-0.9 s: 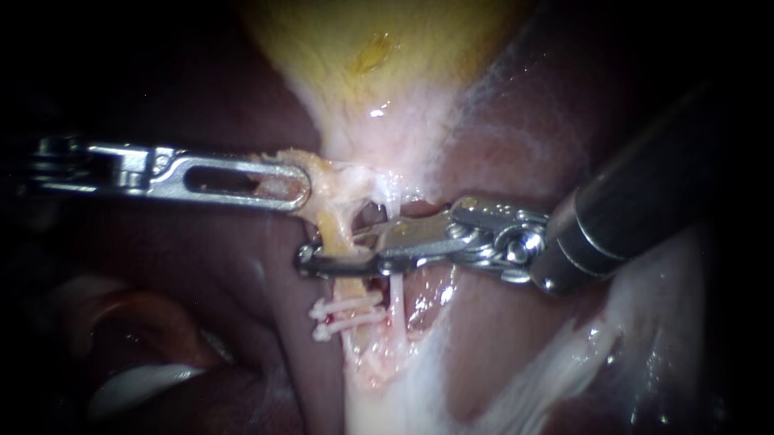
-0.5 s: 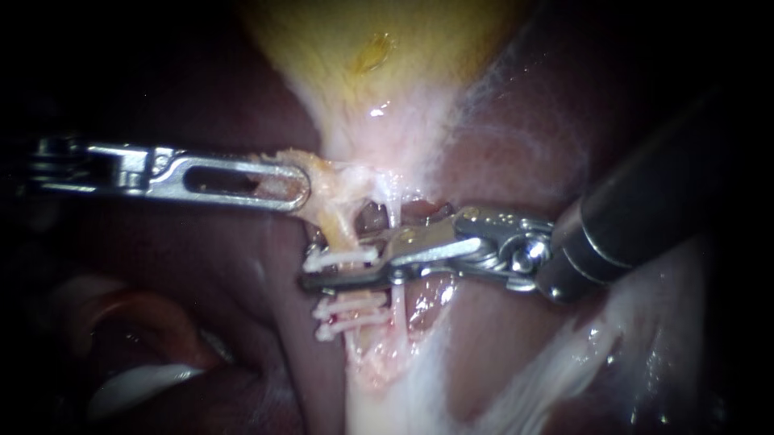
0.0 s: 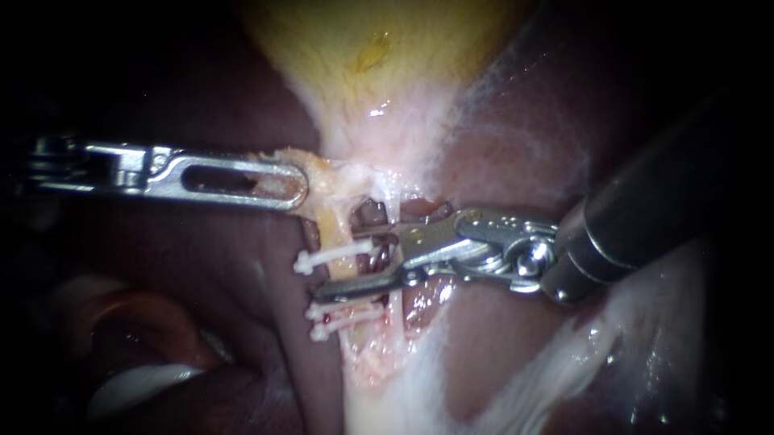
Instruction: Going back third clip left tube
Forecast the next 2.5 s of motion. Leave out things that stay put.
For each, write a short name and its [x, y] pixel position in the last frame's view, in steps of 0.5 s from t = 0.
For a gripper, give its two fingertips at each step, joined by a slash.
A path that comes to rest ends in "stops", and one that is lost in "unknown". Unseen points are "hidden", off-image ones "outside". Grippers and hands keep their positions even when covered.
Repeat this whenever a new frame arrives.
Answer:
white surgical clip: [333, 255] [331, 254] [329, 254] [339, 257] [349, 260] [357, 262]
yellowish duct tube: [341, 265] [340, 265] [339, 265] [348, 267] [358, 269] [365, 271]
left gripper: [307, 188]/[302, 181] [305, 188]/[301, 181] [304, 187]/[299, 180] [320, 189]/[315, 182] [336, 192]/[331, 183] [348, 193]/[343, 185]
right gripper: [311, 294]/[352, 232] [374, 286]/[394, 217] [438, 279]/[437, 202] [452, 282]/[449, 204] [466, 285]/[462, 206] [478, 288]/[472, 208]

